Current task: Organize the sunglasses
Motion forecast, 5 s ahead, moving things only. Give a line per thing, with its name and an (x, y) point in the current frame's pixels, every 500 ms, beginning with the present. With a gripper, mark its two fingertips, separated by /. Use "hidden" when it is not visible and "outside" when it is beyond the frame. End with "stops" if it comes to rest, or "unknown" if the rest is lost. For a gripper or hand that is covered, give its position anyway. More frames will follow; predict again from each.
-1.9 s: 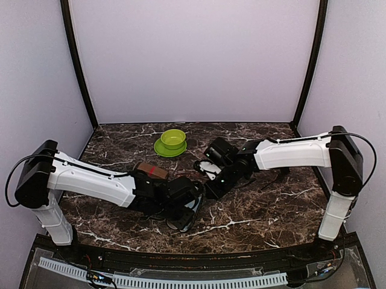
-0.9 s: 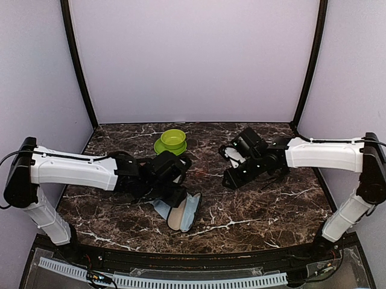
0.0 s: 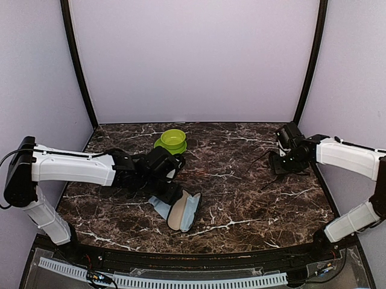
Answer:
dark aviator sunglasses: (274, 167) (274, 167) (273, 167) (268, 169) (261, 172) (245, 180) (236, 184) (233, 187) (231, 188) stops
robot's left gripper: (167, 187)/(181, 195) (171, 188)/(185, 197) (174, 189)/(188, 198) (177, 183)/(191, 192) (189, 178)/(202, 189) (205, 179)/(214, 195) (211, 180)/(219, 197) (213, 179)/(221, 196) (213, 179)/(224, 194) (212, 179)/(223, 189) (219, 184)/(226, 191)
robot's right gripper: (273, 169)/(288, 167) (279, 172)/(293, 174) (277, 175)/(287, 177) (280, 175)/(284, 176) (277, 178)/(278, 178) (261, 183)/(262, 183) (253, 185)/(253, 185) (250, 187)/(250, 187) (247, 188)/(248, 188) stops

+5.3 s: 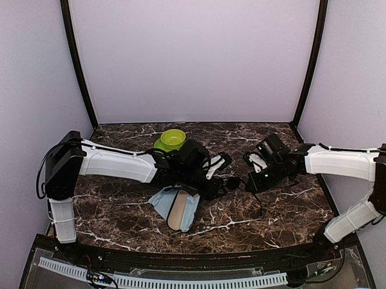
dark aviator sunglasses: (229, 188) (227, 196) (227, 202) (227, 203) (227, 203) (227, 203) (227, 203) (227, 204) (219, 210) (224, 203) (226, 193)
robot's left gripper: (219, 186)/(226, 194) (207, 186)/(212, 204) (217, 194)/(211, 218) (219, 191)/(212, 216) (220, 196)/(213, 218) (223, 194)/(217, 215) (222, 195)/(218, 213) (222, 193)/(219, 207) (217, 201)/(214, 212) (218, 196)/(217, 208) (217, 181)/(219, 193)
robot's right gripper: (246, 190)/(247, 189) (246, 198)/(247, 198) (246, 204)/(247, 204) (246, 206)/(247, 205) (246, 206)/(247, 206) (246, 206)/(247, 206) (246, 206)/(247, 206) (245, 207)/(246, 207) (245, 207)/(249, 206) (248, 197)/(253, 197) (254, 190)/(259, 190)

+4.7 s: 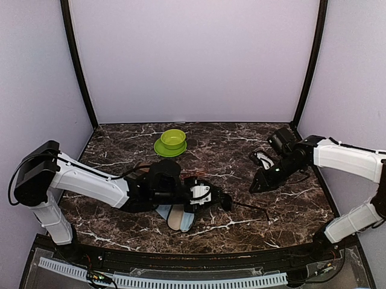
dark aviator sunglasses: (226, 200) (226, 191) (225, 187) (224, 188) (223, 191) (222, 194) (221, 193) (220, 191) (219, 190) stops
robot's left gripper: (219, 189)/(219, 201) (217, 180)/(220, 191) (218, 177)/(222, 187) (219, 179)/(223, 190) (218, 183)/(222, 194) (216, 182)/(218, 193) (219, 182)/(222, 193) (219, 185)/(222, 194) (217, 186)/(220, 194) stops
robot's right gripper: (250, 191)/(255, 191) (255, 189)/(259, 189) (249, 186)/(252, 187) (233, 186)/(236, 186) (237, 180)/(245, 177) (233, 192)/(243, 184) (227, 205)/(235, 191) (225, 206)/(232, 191) (225, 206)/(230, 192) (224, 207)/(228, 196) (224, 207)/(228, 197)

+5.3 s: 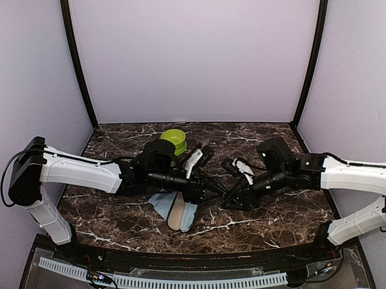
dark aviator sunglasses: (217, 187) (214, 184) (212, 179) (211, 177) (210, 175) (209, 176) (198, 179) (182, 190) (182, 197) (183, 203) (184, 208)
robot's left gripper: (217, 184)/(222, 193) (212, 177)/(220, 186) (214, 172)/(222, 177) (216, 173)/(221, 175) (215, 170)/(221, 172) (214, 172)/(220, 174) (206, 171)/(213, 174) (183, 181)/(191, 185) (182, 196)/(192, 199) (186, 201)/(196, 203) (184, 203)/(194, 205)
robot's right gripper: (222, 206)/(227, 197) (220, 202)/(225, 194) (217, 194)/(222, 187) (213, 194)/(220, 189) (211, 192)/(218, 187) (208, 195)/(218, 188) (212, 200)/(223, 190) (213, 201)/(225, 192) (213, 203)/(225, 194) (216, 205)/(228, 195) (216, 205)/(228, 195)

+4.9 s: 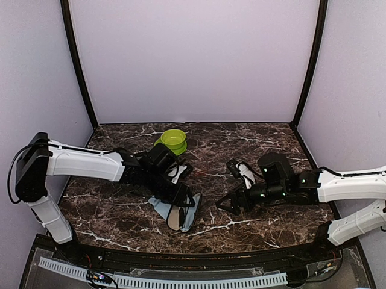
robot's left gripper: (184, 203)/(194, 205) (185, 203)/(195, 204) (184, 206)/(195, 207) (185, 208)/(196, 208) (185, 208)/(196, 208) (184, 209)/(198, 208) (181, 206)/(199, 206) (182, 203)/(200, 203) (183, 193)/(201, 195) (168, 194)/(183, 197) (168, 197)/(178, 199)
robot's right gripper: (216, 205)/(228, 195) (218, 207)/(230, 197) (220, 207)/(232, 197) (221, 208)/(233, 198) (223, 210)/(234, 199) (225, 209)/(236, 199) (225, 210)/(236, 200) (224, 211)/(235, 201) (220, 211)/(231, 202) (203, 202)/(216, 198) (200, 204)/(210, 205)

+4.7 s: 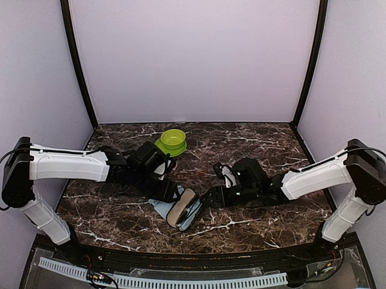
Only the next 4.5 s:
dark aviator sunglasses: (189, 210) (190, 210) (192, 211) (195, 213) (198, 215) stops
black glasses case with tan lining: (185, 210) (187, 210) (190, 211) (193, 213) (196, 214) stops
light blue lining cloth: (191, 214) (193, 214) (195, 216) (197, 217) (200, 218) stops
robot's left gripper: (166, 196)/(179, 198) (170, 198)/(179, 199) (177, 201)/(186, 202) (183, 206)/(191, 208) (190, 207)/(198, 211) (191, 205)/(199, 210) stops
robot's right gripper: (200, 200)/(213, 199) (200, 204)/(210, 205) (206, 209)/(215, 209) (208, 210)/(216, 211) (209, 211)/(216, 212) (209, 212)/(218, 213) (215, 207)/(223, 208) (215, 201)/(220, 201) (214, 202)/(218, 202) (213, 202)/(217, 202)

